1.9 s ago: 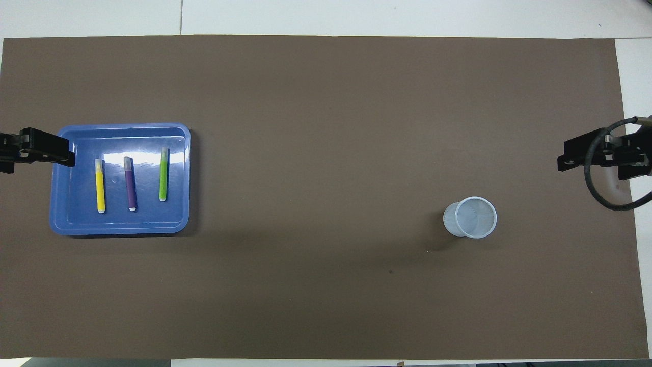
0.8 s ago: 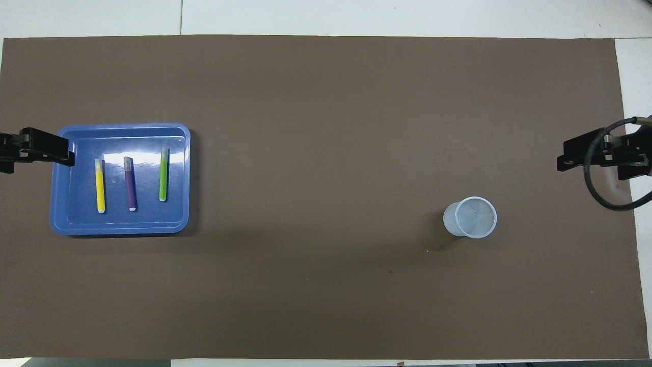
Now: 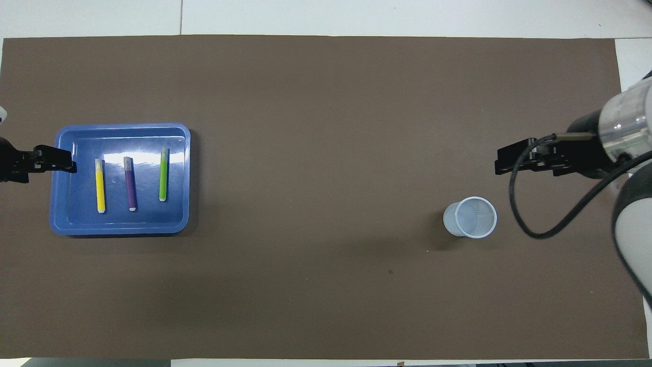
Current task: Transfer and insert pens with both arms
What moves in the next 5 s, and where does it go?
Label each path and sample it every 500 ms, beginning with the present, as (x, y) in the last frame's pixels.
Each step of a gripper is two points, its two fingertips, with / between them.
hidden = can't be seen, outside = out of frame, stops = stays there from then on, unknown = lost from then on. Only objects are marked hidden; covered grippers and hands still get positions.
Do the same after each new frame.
yellow pen: (100, 186) (100, 186) (100, 186) (100, 186) (96, 183) (105, 179) (154, 181) (224, 190) (242, 200) (246, 202) (248, 202)
robot's left gripper: (70, 167)/(24, 177) (99, 169)/(63, 175) (112, 174)/(83, 177) (108, 175)/(89, 177) (100, 173)/(94, 174) (106, 166)/(99, 168) (147, 166)/(141, 173) (216, 182)/(212, 190) (231, 191)/(229, 200) (237, 192)/(234, 201) (239, 193)/(236, 202)
robot's right gripper: (554, 169)/(500, 167) (478, 178)/(435, 164) (412, 185)/(374, 164) (368, 199)/(328, 177) (357, 201)/(318, 178) (330, 209)/(290, 186) (310, 213)/(274, 185) (280, 219)/(243, 190) (278, 215)/(242, 189) (273, 209)/(245, 192) (266, 205)/(248, 194)

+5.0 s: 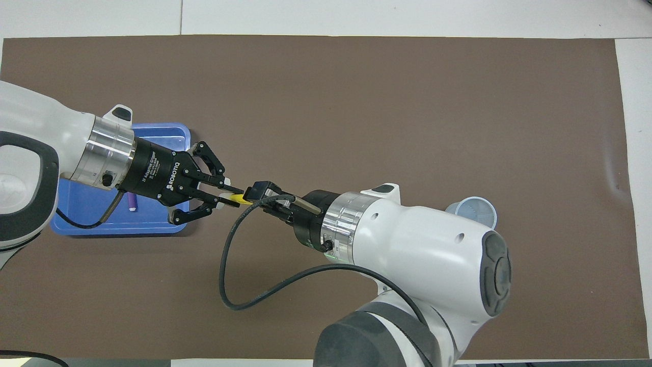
yellow pen: (248, 202) (247, 200) (288, 194) (409, 190) (469, 198) (478, 208) (478, 213) (476, 213) (477, 214) hidden hidden
purple pen: (130, 183) (130, 183) (130, 183) (130, 183) (130, 183) (130, 183) (130, 183) (130, 183) (130, 182) (137, 174) (178, 170)
robot's left gripper: (239, 193)/(236, 202) (238, 192)/(235, 201) (243, 177)/(233, 213) (187, 168)/(165, 210) (131, 166)/(100, 190) (132, 167)/(97, 177) (145, 170)/(111, 177) (135, 173)/(123, 175) (134, 173)/(128, 174) (128, 161)/(122, 165) (173, 159)/(168, 167)
robot's right gripper: (266, 205)/(248, 194) (261, 201)/(253, 197) (283, 198)/(276, 194) (418, 185)/(409, 186) (485, 191)/(476, 194) (493, 200)/(485, 203) (490, 204)/(483, 207) (494, 204)/(484, 208) (489, 190)/(449, 204) (387, 191)/(347, 178) (364, 199)/(328, 175)

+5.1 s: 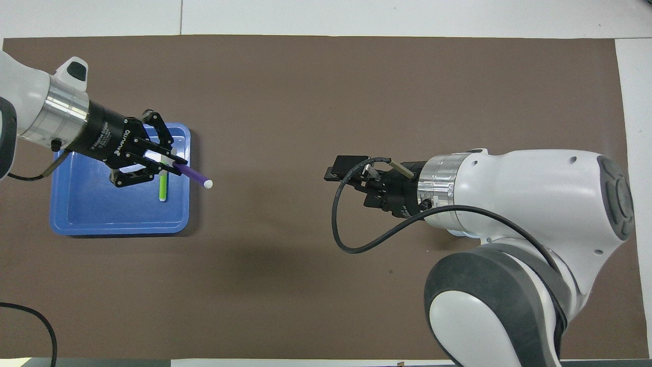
purple pen: (186, 170) (250, 199) (293, 207) (296, 205) (309, 205) (391, 209) (475, 214) (472, 213) (469, 212) stops
robot's left gripper: (182, 162)/(178, 170) (250, 192)/(248, 201) (288, 199)/(286, 208) (293, 199)/(291, 208) (293, 197)/(291, 206) (291, 180)/(286, 212) (234, 150)/(225, 198) (174, 143)/(160, 185) (152, 147)/(127, 179) (164, 161)/(130, 173) (172, 158)/(143, 164)
robot's right gripper: (364, 199)/(328, 175) (357, 203)/(322, 176) (331, 211)/(294, 187) (319, 213)/(293, 200) (313, 209)/(305, 205) (423, 206)/(413, 206) (486, 217)/(477, 220) (491, 218)/(483, 222) (502, 214)/(480, 225) (522, 198)/(479, 215) (516, 193)/(477, 204)

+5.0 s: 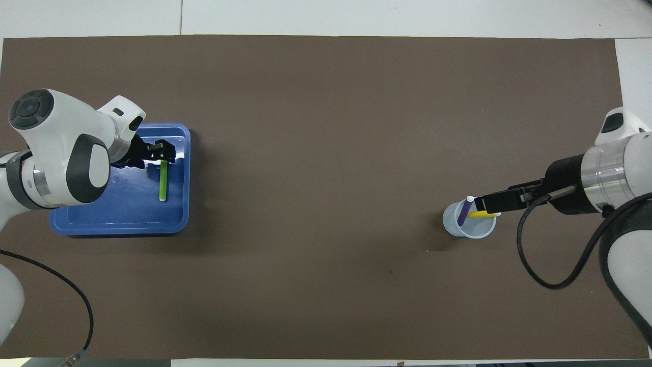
green pen: (164, 174) (164, 174) (161, 173) (153, 167) (165, 154) (235, 173) (262, 194) (279, 207) (279, 206) (312, 213) (390, 215)
robot's left gripper: (172, 158)/(143, 164) (170, 161)/(150, 165) (164, 162)/(158, 164) (153, 157)/(147, 159) (157, 139)/(153, 146) (234, 169)/(232, 178) (253, 189)/(253, 199) (276, 201)/(274, 211) (273, 200)/(272, 210) (277, 204)/(276, 216) (246, 173)/(236, 224)
robot's right gripper: (517, 193)/(478, 204) (505, 196)/(466, 204) (470, 201)/(428, 204) (436, 200)/(397, 195) (402, 210)/(366, 192) (331, 212)/(296, 181) (317, 213)/(281, 185) (306, 212)/(267, 192) (296, 207)/(278, 200) (301, 215)/(292, 213) (397, 213)/(388, 214)

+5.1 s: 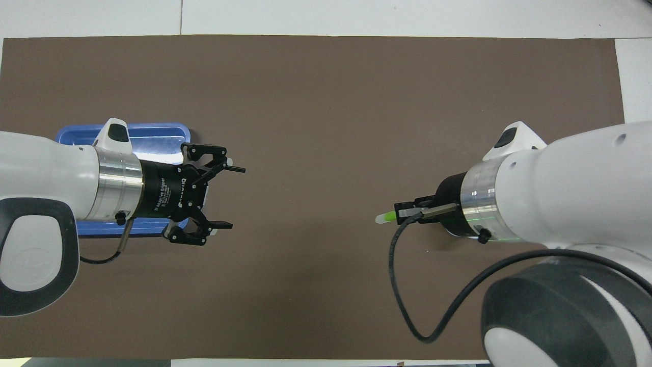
green pen: (403, 214) (469, 221) (478, 218) (475, 221) (468, 220) stops
robot's left gripper: (239, 170)/(228, 221) (171, 159)/(142, 200) (96, 165)/(41, 181) (76, 186)/(16, 190) (86, 171)/(29, 177) (80, 176)/(21, 181) stops
robot's right gripper: (411, 211)/(402, 213) (480, 212)/(471, 217) (491, 206)/(483, 211) (487, 212)/(479, 217) (499, 201)/(472, 218) (553, 190)/(505, 214) (592, 195)/(538, 217) (590, 192)/(535, 213) (613, 191)/(556, 206) (616, 182)/(559, 189) (617, 174)/(560, 181)

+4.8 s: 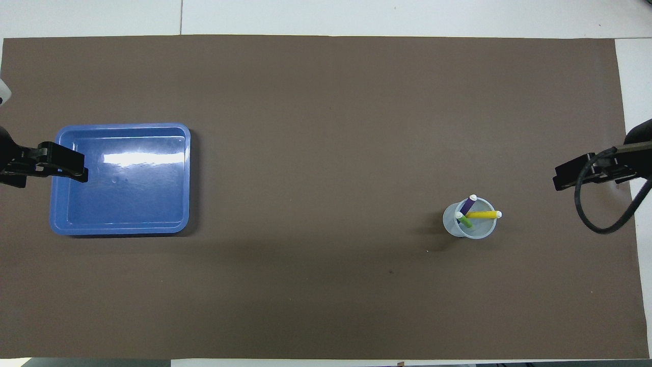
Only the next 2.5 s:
robot's right gripper: (615, 177)/(558, 183) (620, 173)/(562, 179) (628, 171)/(569, 178) stops

